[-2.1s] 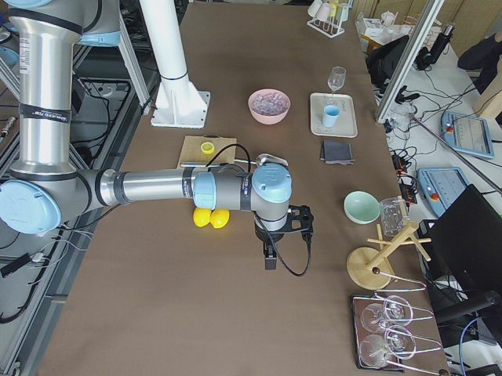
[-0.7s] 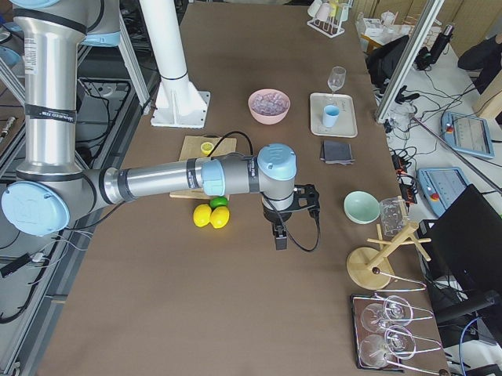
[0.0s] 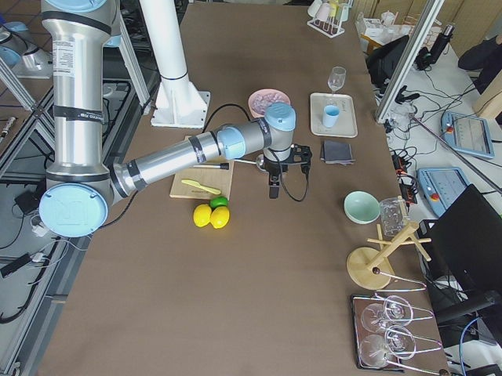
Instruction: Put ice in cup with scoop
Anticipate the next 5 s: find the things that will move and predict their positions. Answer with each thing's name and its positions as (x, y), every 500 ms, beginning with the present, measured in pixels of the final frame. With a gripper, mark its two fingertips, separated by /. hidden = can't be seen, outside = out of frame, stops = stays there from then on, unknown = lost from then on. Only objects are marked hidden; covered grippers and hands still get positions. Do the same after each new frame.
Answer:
metal scoop: (267, 163) (267, 163) (267, 163) (267, 163) (267, 163) (267, 163) (267, 163) (267, 163) (266, 162) (271, 159) (280, 153)
robot's left gripper: outside outside/(274, 2) (274, 0)/(274, 4) (271, 7)/(273, 11) (269, 14)/(270, 18) (268, 28)/(268, 31) (266, 40)/(263, 42) (265, 51)/(257, 51) (265, 64)/(252, 64) (264, 74)/(249, 75) (257, 84)/(241, 85)
robot's right gripper: (273, 175)/(272, 197) (263, 158)/(260, 176) (248, 151)/(246, 166) (241, 153)/(239, 168) (240, 154)/(239, 169) (241, 154)/(239, 169) (243, 156)/(241, 171) (243, 160)/(241, 171) (241, 162)/(240, 165) (243, 159)/(243, 163) (256, 156)/(257, 159)

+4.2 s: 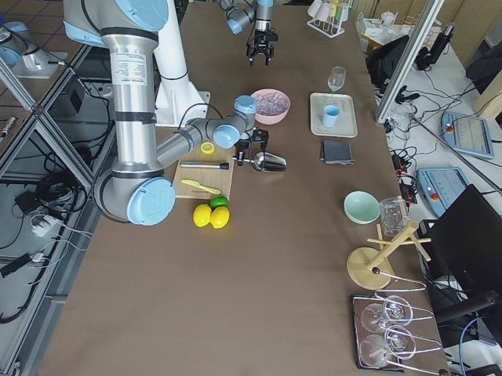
metal scoop: (266, 162) (275, 156) (284, 150) (292, 144) (286, 130) (277, 117) (261, 106) (260, 102) stops
robot's left gripper: (266, 69)/(251, 69) (261, 79)/(245, 80) (256, 87)/(240, 87) (259, 90)/(243, 90) (264, 90)/(248, 91) (271, 89)/(255, 90) stops
robot's right gripper: (240, 161)/(240, 165) (248, 157)/(248, 160) (265, 158)/(266, 162) (266, 155)/(268, 157) (263, 145)/(266, 147) (257, 123)/(261, 125) (242, 109)/(246, 110) (241, 99)/(245, 100) (246, 97)/(251, 98) stops

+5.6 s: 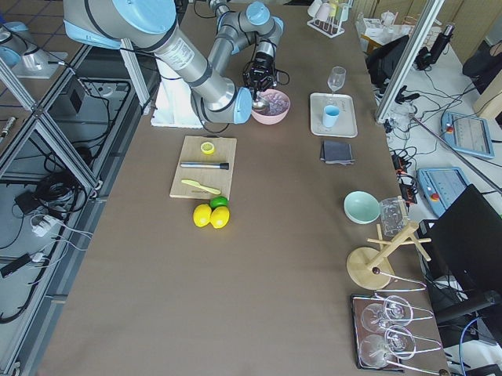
metal scoop: (260, 102) (262, 103) (264, 103) (267, 104) (268, 104) (268, 104) (268, 106) stops
robot's right gripper: (249, 99)/(253, 100) (250, 103)/(255, 104) (253, 109)/(257, 110) (252, 116)/(256, 117) (253, 119)/(257, 120) (254, 122)/(258, 123) (254, 125)/(258, 126) (253, 126)/(257, 126) (250, 125)/(255, 126) (250, 126)/(255, 126) (258, 125)/(262, 126)

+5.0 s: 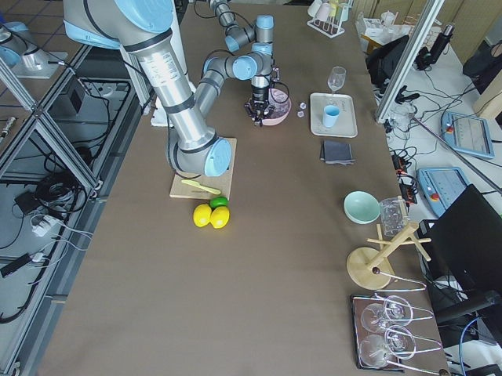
metal scoop: (268, 109) (272, 109) (274, 108) (276, 106) (276, 106) (279, 105) (286, 105) (293, 105) (301, 106) (310, 109) (318, 109)
robot's right gripper: (258, 125)/(262, 126) (261, 124)/(265, 125) (262, 126)/(266, 127) (260, 127)/(264, 128) (260, 127)/(264, 128) (263, 124)/(267, 125) (268, 121)/(272, 123) (274, 119)/(278, 121) (280, 122)/(283, 125) (284, 123)/(286, 126) (294, 119)/(296, 122)

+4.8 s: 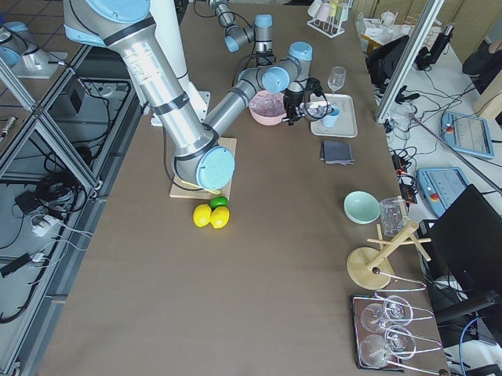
metal scoop: (315, 110) (320, 108) (325, 105) (323, 105) (321, 107) (319, 108) stops
robot's right gripper: (288, 122)/(290, 125) (301, 115)/(302, 118) (304, 108)/(306, 111) (303, 110)/(306, 112) (300, 110)/(303, 113) stops

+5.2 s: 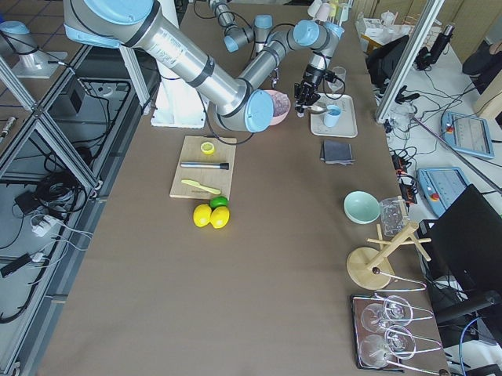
metal scoop: (315, 108) (306, 122) (306, 128) (306, 133) (297, 143) (288, 153) (283, 157) (278, 160) (273, 163) stops
robot's left gripper: (272, 89)/(255, 90) (272, 89)/(255, 90) (272, 85)/(255, 86) (273, 67)/(257, 70) (279, 46)/(265, 51) (282, 23)/(272, 30) (281, 8)/(275, 15) outside/(274, 3) outside stops
robot's right gripper: (297, 111)/(300, 113) (285, 125)/(288, 127) (278, 134)/(280, 137) (279, 137)/(279, 140) (270, 147)/(270, 150) (253, 154)/(253, 157) (248, 160)/(247, 163) (247, 161)/(246, 164) (247, 162)/(246, 165) (248, 160)/(246, 168) (249, 154)/(247, 168)

